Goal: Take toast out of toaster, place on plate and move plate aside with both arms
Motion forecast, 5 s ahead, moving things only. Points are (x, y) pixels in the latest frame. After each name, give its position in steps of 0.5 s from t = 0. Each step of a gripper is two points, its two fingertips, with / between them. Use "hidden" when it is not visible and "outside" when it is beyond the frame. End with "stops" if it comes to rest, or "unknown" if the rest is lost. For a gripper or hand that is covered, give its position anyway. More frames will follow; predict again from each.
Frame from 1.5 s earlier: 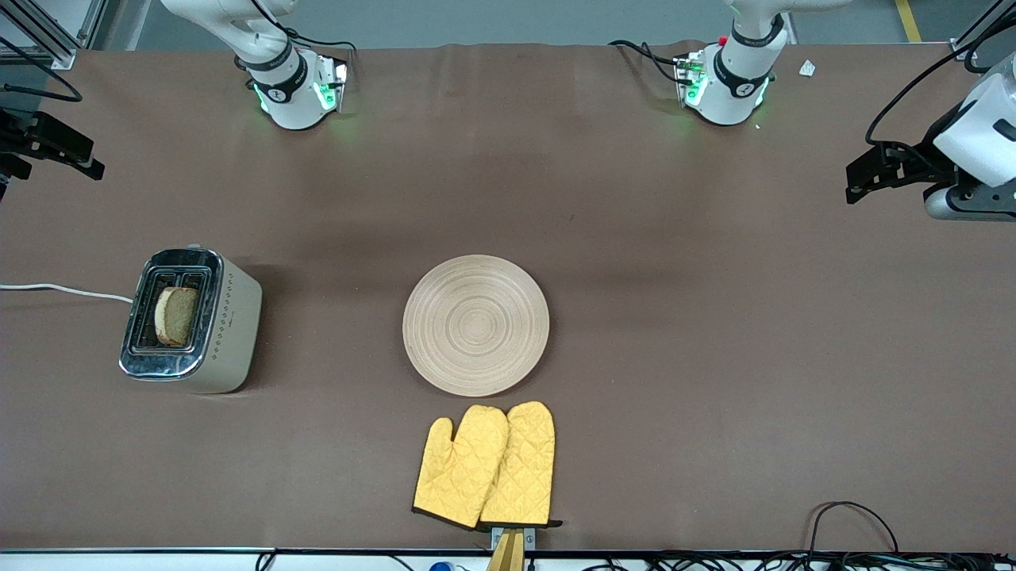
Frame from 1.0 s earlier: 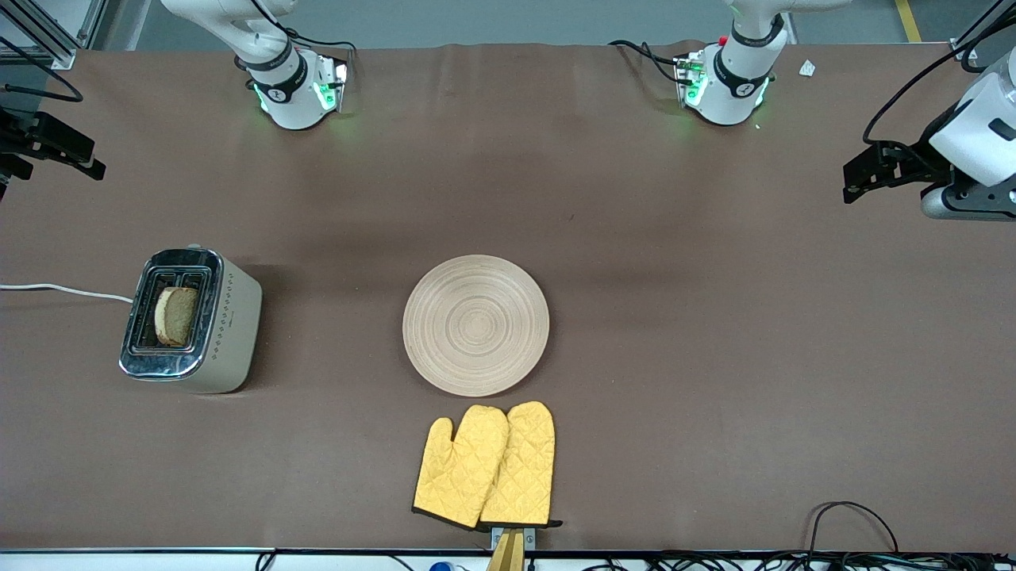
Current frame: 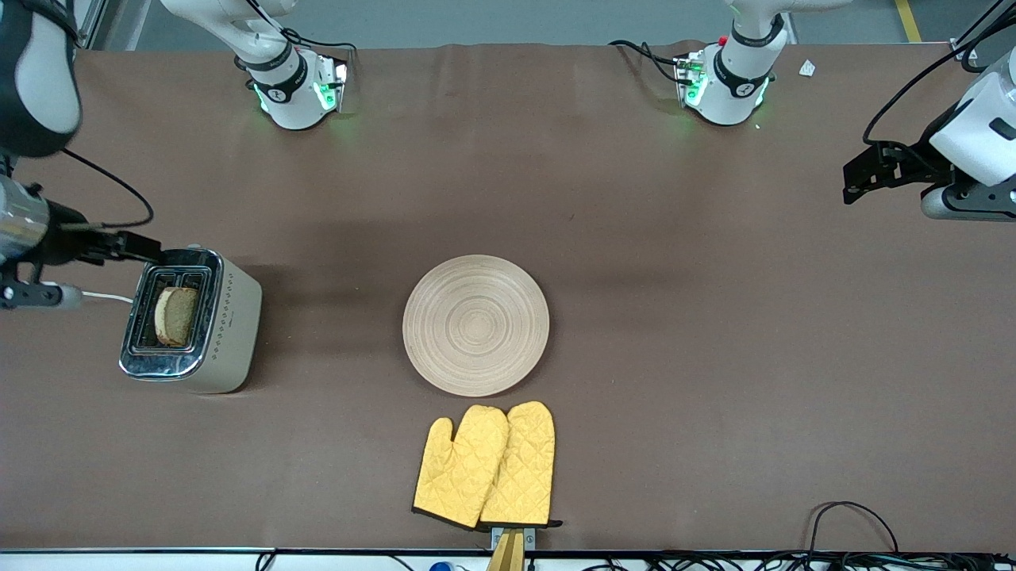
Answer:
slice of toast: (176, 317) (176, 317) (176, 317) (178, 317) (170, 309) (215, 284) (309, 272) (417, 275) (464, 299) (468, 324) (451, 325)
robot's right gripper: (103, 258)/(160, 259) (142, 306)/(194, 302) (145, 315)/(193, 312) (168, 316)/(183, 315) (156, 307)/(161, 307) (150, 260)/(154, 260) (296, 267)/(299, 267) (407, 267)/(410, 266) (459, 299)/(461, 299) (454, 319)/(457, 319) (426, 322)/(431, 322)

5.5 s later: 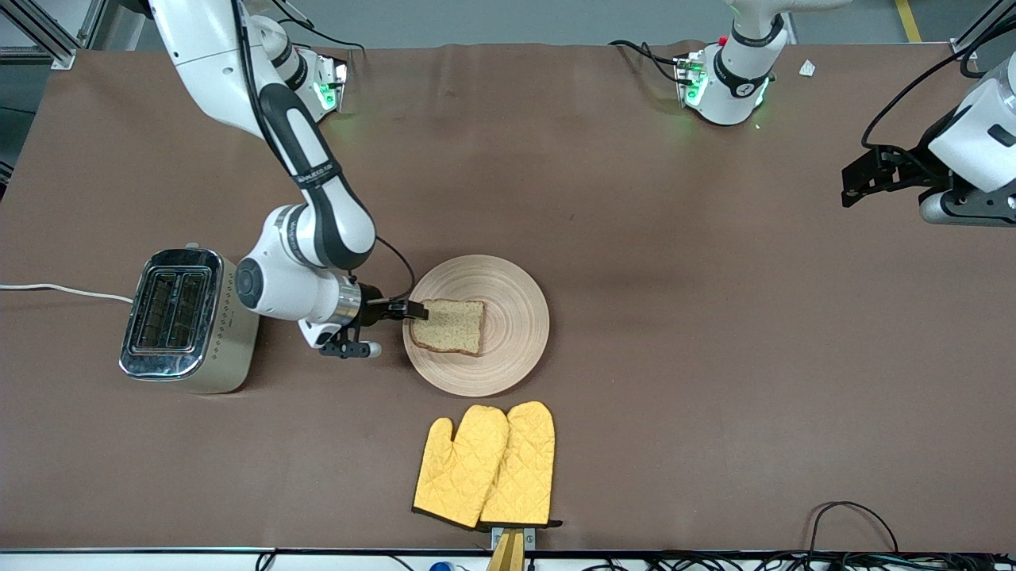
slice of toast: (448, 327) (448, 327) (448, 327) (448, 327) (448, 327) (448, 327) (448, 327) (448, 327) (446, 333) (490, 351) (607, 351)
round wooden plate: (476, 325) (476, 325) (476, 325) (476, 325) (476, 325) (476, 325) (476, 325) (476, 325) (475, 333) (521, 348) (642, 349)
robot's left gripper: (847, 201)/(917, 205) (839, 203)/(909, 207) (750, 262)/(799, 272) (636, 317)/(671, 333) (561, 320)/(582, 331) (550, 325)/(563, 332) (538, 321)/(548, 325) (535, 322)/(540, 324) (530, 324)/(532, 325) (571, 341)/(572, 343) (717, 344)/(718, 345)
robot's right gripper: (400, 315)/(425, 315) (348, 309)/(385, 307) (265, 281)/(310, 279) (152, 254)/(209, 252) (72, 225)/(135, 229) (12, 213)/(79, 215) (3, 203)/(69, 202) (33, 200)/(100, 197) (30, 198)/(98, 196) (22, 197)/(92, 194) outside/(59, 186)

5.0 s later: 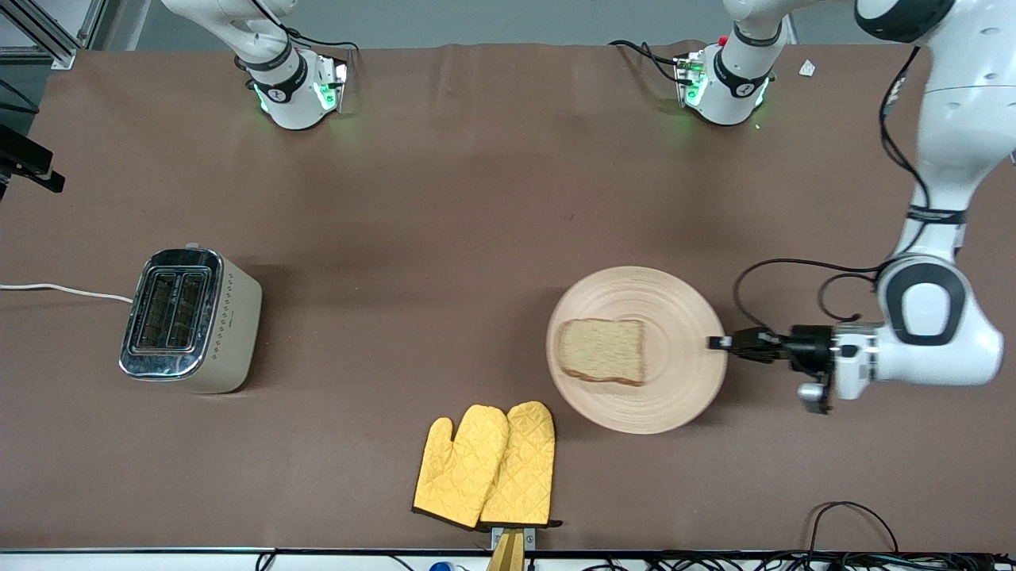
slice of toast: (602, 351) (676, 357) (705, 367) stops
round wooden plate: (637, 349) (709, 354) (737, 362) stops
robot's left gripper: (706, 344)/(707, 345) (788, 344)/(789, 345) (799, 349)/(800, 350) (805, 348)/(809, 354) (854, 354)/(879, 371) (883, 344)/(933, 362) (787, 305)/(845, 301) (839, 268)/(905, 258) (869, 224)/(940, 214) (880, 177)/(951, 170) (875, 172)/(946, 166)
robot's right gripper: outside/(59, 186) outside/(51, 184) outside/(51, 184) outside/(48, 181) outside/(24, 174) outside/(36, 172) outside/(51, 173) outside/(66, 174) stops

